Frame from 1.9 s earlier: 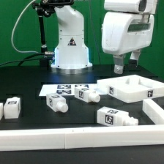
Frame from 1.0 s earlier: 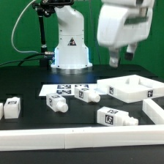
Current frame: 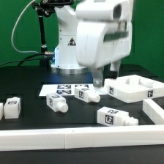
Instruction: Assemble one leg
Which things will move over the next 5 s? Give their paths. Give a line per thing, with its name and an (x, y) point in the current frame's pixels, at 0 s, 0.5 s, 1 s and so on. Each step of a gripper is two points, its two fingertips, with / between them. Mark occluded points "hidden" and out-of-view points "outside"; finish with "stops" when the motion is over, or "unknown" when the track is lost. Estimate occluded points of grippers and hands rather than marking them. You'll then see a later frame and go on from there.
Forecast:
white table leg: (116, 118) (116, 118) (115, 118) (104, 107) (79, 86) (57, 74) (48, 72) (34, 81) (34, 89) (34, 91) (34, 91)
gripper: (100, 90)/(112, 83) (107, 126)/(118, 116) (110, 123)/(115, 118) (96, 103)/(102, 99) (82, 92)/(89, 90) (54, 75)/(62, 73) (41, 73)/(49, 71) (26, 80)/(35, 78) (28, 92)/(37, 89) (29, 88)/(48, 84) (66, 75)/(87, 71)

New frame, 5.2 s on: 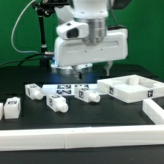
white square tabletop: (133, 88) (133, 88) (133, 88) (133, 88) (127, 80) (112, 61) (111, 60) (105, 62) (104, 69) (110, 86) (115, 103)
gripper: (84, 79)/(105, 76) (90, 83)/(111, 80) (107, 89)/(124, 86) (108, 94)/(124, 91) (115, 92)/(117, 92) (85, 62)/(87, 62) (80, 62)/(82, 62) (65, 65)/(67, 64) (69, 72)/(71, 72) (72, 91)/(75, 91) (71, 97)/(74, 97)

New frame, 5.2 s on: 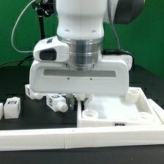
white square tabletop: (117, 109) (120, 112) (122, 115) stops
gripper: (75, 107)/(77, 107) (81, 121)/(84, 121) (81, 121)/(84, 121) (65, 113)/(90, 113) (51, 96)/(81, 96) (49, 91)/(78, 91) (55, 84)/(82, 83) (54, 85)/(81, 84) (34, 86)/(62, 84) (26, 86)/(54, 84) outside/(21, 93)

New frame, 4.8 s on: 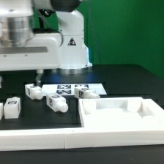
white table leg: (13, 108) (13, 108) (17, 107) (16, 105) (14, 103) (11, 100) (13, 100) (14, 101) stops
gripper: (3, 88)/(30, 87) (3, 103)/(30, 101) (9, 105)/(26, 104) (16, 101)/(27, 100) (19, 101)/(30, 100) (5, 98)/(16, 97) (5, 96)/(16, 95) (7, 99)/(18, 98) (2, 99)/(27, 97) (6, 104)/(32, 101) (6, 93)/(32, 89)

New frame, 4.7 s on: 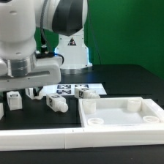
white table leg: (14, 101) (14, 101) (14, 101) (14, 101) (14, 101) (14, 101) (14, 101) (17, 84) (36, 77) (59, 74) (87, 75)
gripper: (6, 102)/(32, 98) (8, 91)/(33, 87) outside/(25, 90) outside/(19, 92) outside/(26, 97) outside/(26, 98) (5, 99)/(20, 99) (11, 80)/(24, 81) (11, 76)/(24, 77) (64, 61)/(78, 62) (64, 61)/(79, 61)

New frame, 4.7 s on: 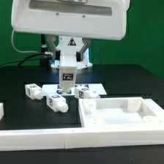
white table leg: (68, 73) (99, 77) (130, 80) (143, 85) (147, 92) (152, 97) (157, 97) (154, 95) (152, 97) (151, 102) (150, 104)
gripper: (59, 59)/(74, 60) (96, 60)/(111, 60) (121, 66)/(136, 65) (134, 70)/(148, 69) (139, 77)/(153, 76) (144, 82)/(158, 81) (148, 82)/(163, 81) (146, 80)/(159, 79) (144, 81)/(158, 80) (142, 86)/(156, 86) (142, 89)/(155, 89)

